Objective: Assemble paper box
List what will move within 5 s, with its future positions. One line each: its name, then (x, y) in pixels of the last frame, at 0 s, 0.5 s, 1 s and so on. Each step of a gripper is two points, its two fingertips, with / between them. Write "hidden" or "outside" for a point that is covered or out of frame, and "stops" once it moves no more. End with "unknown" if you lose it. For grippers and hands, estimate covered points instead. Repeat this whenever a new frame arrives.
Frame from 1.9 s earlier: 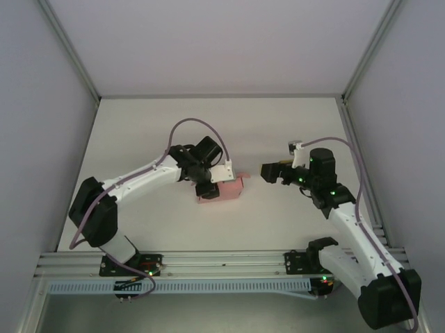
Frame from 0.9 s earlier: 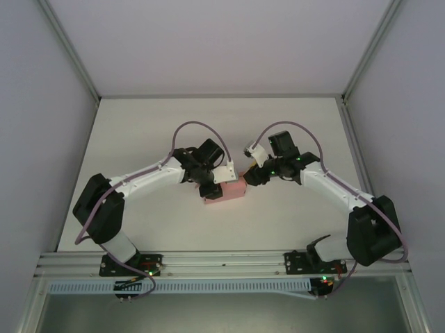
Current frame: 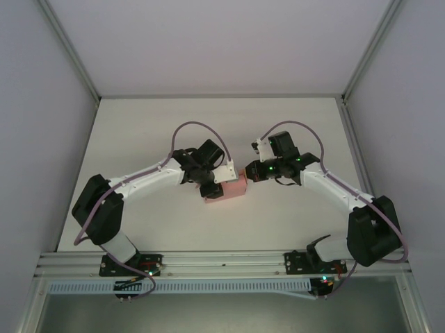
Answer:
robot's left gripper: (218, 182)/(220, 191) (218, 182)/(221, 191) (218, 182)/(220, 191) (216, 177)/(219, 189) (212, 166)/(221, 189) (194, 161)/(213, 173) (197, 177)/(206, 181) (201, 181)/(202, 181) stops

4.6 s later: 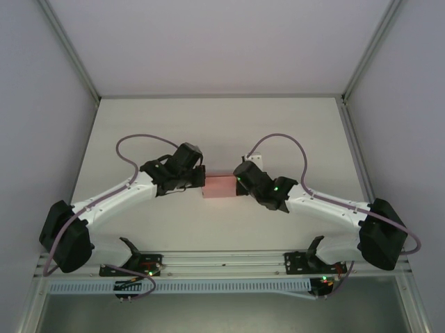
robot's left gripper: (202, 177)/(202, 177) (201, 182)/(202, 182) (202, 182)/(202, 182) (204, 183)/(204, 183) (204, 184)/(205, 184) (188, 183)/(207, 184) (193, 183)/(207, 181) (194, 186)/(204, 183) (198, 185)/(198, 185) (195, 185)/(198, 184) (186, 173)/(203, 169)
robot's right gripper: (242, 177)/(242, 177) (241, 179)/(241, 179) (226, 188)/(243, 181) (228, 177)/(252, 175) (241, 177)/(254, 179) (238, 177)/(249, 180) (238, 177)/(249, 180) (236, 179)/(245, 181) (232, 182)/(238, 182) (232, 179)/(237, 179) (230, 177)/(248, 177)

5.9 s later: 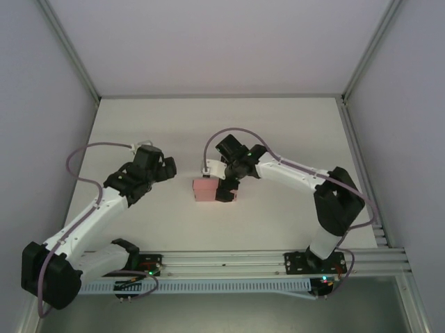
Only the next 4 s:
pink paper box: (215, 189) (215, 186) (222, 174) (225, 169) (227, 171) stops
robot's left gripper: (142, 169)/(167, 162) (142, 171)/(168, 164) (141, 171)/(167, 164) (141, 170)/(166, 164) (141, 171)/(166, 164) (134, 160)/(161, 153) (110, 168)/(136, 160) (117, 160)/(143, 155) (116, 156)/(141, 152)
robot's right gripper: (216, 194)/(219, 170) (217, 190)/(218, 179) (224, 171)/(224, 162) (229, 174)/(229, 161) (233, 189)/(236, 169) (236, 170)/(251, 147) (296, 151)/(323, 151) (296, 157)/(321, 158) (299, 148)/(323, 151)

